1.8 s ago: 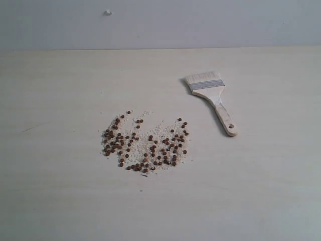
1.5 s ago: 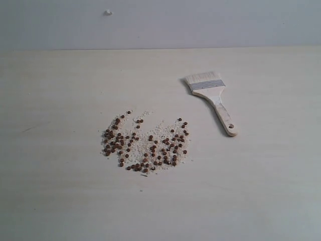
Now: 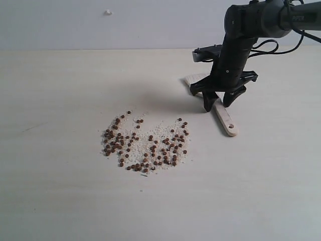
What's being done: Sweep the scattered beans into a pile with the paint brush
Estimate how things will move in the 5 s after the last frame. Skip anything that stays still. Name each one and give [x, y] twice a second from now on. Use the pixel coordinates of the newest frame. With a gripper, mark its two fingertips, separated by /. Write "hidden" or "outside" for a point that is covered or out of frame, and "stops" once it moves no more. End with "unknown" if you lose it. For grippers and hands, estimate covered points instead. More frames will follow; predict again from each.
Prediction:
white paint brush: [212, 97] [210, 97] [209, 98] [209, 95] [210, 80] [196, 64] [183, 73] [158, 60] [141, 36] [137, 18] [132, 11]
robot's left gripper: outside outside outside outside outside outside outside outside outside outside outside/[88, 16]
robot's right gripper: [206, 109]/[226, 105] [208, 106]/[226, 102] [202, 107]/[221, 103] [207, 106]/[219, 103] [211, 92]/[224, 89] [215, 76]/[227, 70] [189, 86]/[200, 80] [161, 78]/[171, 73] [157, 55]/[166, 49] [144, 29]/[154, 24] [132, 21]/[143, 20]

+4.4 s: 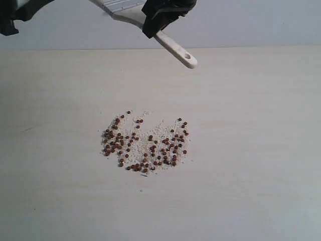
white paint brush: [138, 19] [133, 12] [128, 8] [125, 10] [125, 12] [122, 11] [116, 6] [123, 44] [119, 38] [119, 43] [83, 50]
robot's left gripper: outside outside/[83, 13] outside/[97, 26] outside/[103, 13] outside/[110, 13] outside/[117, 6] [111, 4]/[112, 13] [117, 51]/[120, 57] [123, 38]/[124, 43] [123, 45]/[124, 50] [87, 51]/[89, 54]
robot's right gripper: [147, 32]/[156, 26] [135, 23]/[146, 21] [130, 20]/[141, 20] [130, 23]/[141, 22] [130, 23]/[141, 22] [132, 25]/[142, 23] outside outside outside [140, 13]/outside [118, 13]/outside

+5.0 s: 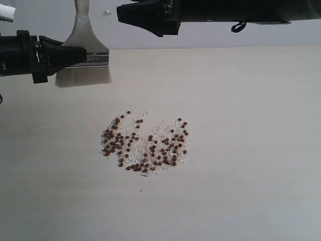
white paint brush: [83, 50] [99, 53] [106, 58] [105, 55] [105, 53] [105, 53] [111, 54] [111, 52] [111, 50] stops
robot's left gripper: [87, 51]/[89, 54] [102, 57]/[103, 61] [110, 61]/[111, 65] [109, 58]/[111, 61] [109, 56]/[111, 60] [109, 56]/[111, 60] [115, 58]/[117, 61] [115, 56]/[117, 59] [115, 54]/[117, 58] stops
robot's right gripper: [118, 13]/outside [95, 23]/[105, 9] [90, 0]/outside [92, 14]/[103, 8] [93, 16]/[103, 11] [93, 14]/[102, 8] [90, 5]/outside [91, 5]/[100, 2] [93, 4]/[99, 3] [91, 4]/[101, 2] [101, 0]/outside

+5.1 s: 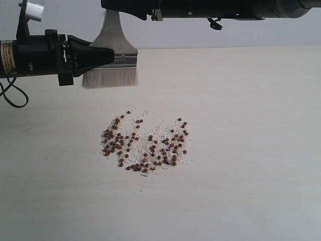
white paint brush: [110, 49] [110, 49] [114, 50] [173, 23] [225, 5] [266, 2] [291, 27] [300, 49] [269, 40] [260, 26] [266, 27]
robot's left gripper: [115, 52]/[116, 56] [114, 52]/[116, 56] [108, 36]/[119, 49] [98, 29]/[111, 42] [75, 25]/[75, 25] outside outside outside outside stops
robot's right gripper: [101, 0]/outside [101, 0]/outside outside outside outside outside outside outside [228, 20]/[235, 13] outside outside

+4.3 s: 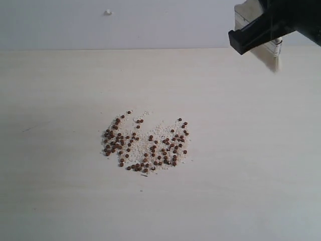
white paint brush: [258, 26] [264, 27] [270, 27] [279, 29] [304, 38] [245, 59] [166, 82] [103, 97] [93, 110] [112, 113] [120, 108]
robot's right gripper: outside outside outside outside outside [209, 5]/[213, 2] [156, 55]/[158, 55] [108, 55]/[113, 57] [95, 79]/[101, 79] [109, 86]/[115, 86] [136, 78]/[141, 78]

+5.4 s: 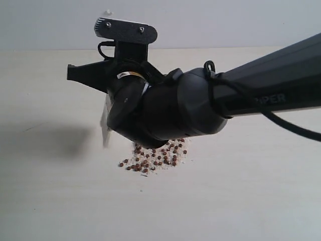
white paint brush: [111, 95] [104, 98] [120, 98] [117, 87] [110, 105] [113, 145] [135, 129] [141, 103] [185, 76] [239, 49] [239, 75]
brown beans and white grains: [153, 145] [153, 145] [155, 144] [157, 144] [157, 144] [157, 144] [161, 141] stops
robot's right gripper: [110, 62]/[116, 63] [97, 68]/[103, 69] [126, 65]/[131, 66] [124, 58]/[130, 58] [91, 85]/[97, 84] [100, 119]/[105, 118] [129, 92]/[134, 90] [112, 71]/[118, 68] [159, 45]/[165, 42] [220, 7]/[227, 3] [247, 68]/[253, 67]

